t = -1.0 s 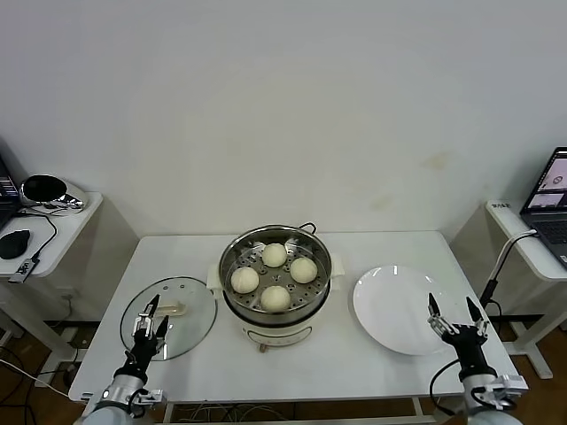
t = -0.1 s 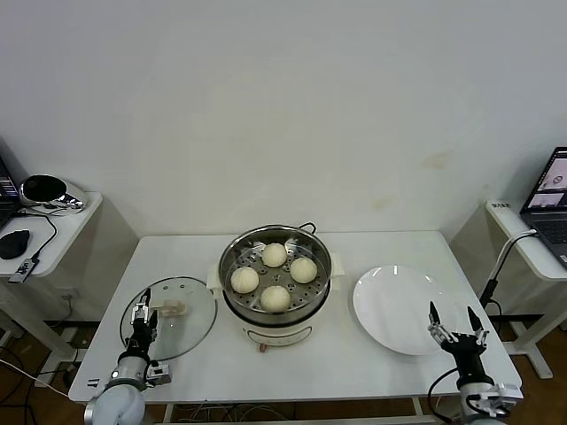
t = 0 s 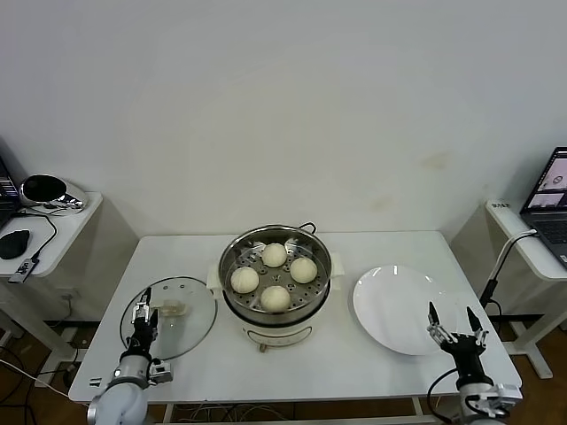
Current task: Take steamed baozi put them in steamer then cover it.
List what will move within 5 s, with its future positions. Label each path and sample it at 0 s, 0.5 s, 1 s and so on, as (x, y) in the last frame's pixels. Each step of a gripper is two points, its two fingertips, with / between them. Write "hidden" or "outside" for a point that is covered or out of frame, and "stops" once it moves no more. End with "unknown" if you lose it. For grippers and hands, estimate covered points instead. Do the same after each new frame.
glass lid with cream handle: (168, 318) (168, 318) (168, 318) (168, 318) (166, 318) (157, 319) (138, 312) (135, 291) (172, 270) (231, 260) (271, 259)
robot's left gripper: (152, 288)/(158, 310) (151, 284)/(159, 305) (153, 281)/(161, 301) (153, 277)/(162, 298) (153, 287)/(158, 298) (152, 292)/(153, 294) (132, 285)/(133, 287) (102, 267)/(104, 269) (141, 242)/(143, 244) (204, 229)/(205, 231) (264, 221)/(265, 224)

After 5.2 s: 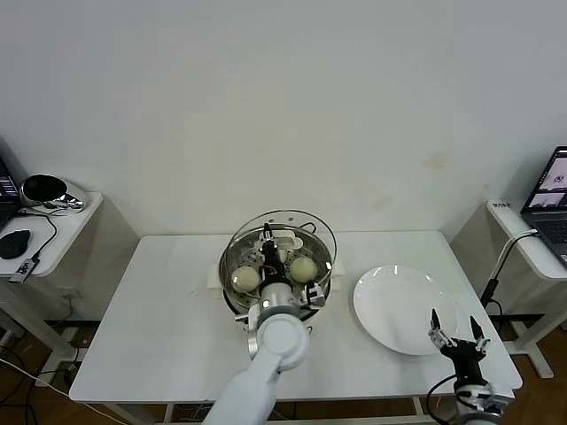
robot's left gripper: (270, 223)/(271, 226) (270, 226)/(270, 228) (268, 232)/(268, 234) (267, 237)/(267, 240) (270, 236)/(271, 243) (272, 231)/(278, 254) (260, 230)/(273, 257) (189, 240)/(222, 261) (142, 316)/(181, 324) (135, 349)/(175, 353) (134, 360)/(174, 362)
robot's right gripper: (475, 320)/(439, 312) (473, 320)/(437, 312) (471, 321)/(436, 313) (469, 321)/(434, 313) (468, 322)/(433, 314) (466, 323)/(431, 315) (461, 321)/(426, 315) (433, 317)/(398, 317) (422, 328)/(387, 332) (416, 339)/(382, 344) (420, 340)/(385, 344)

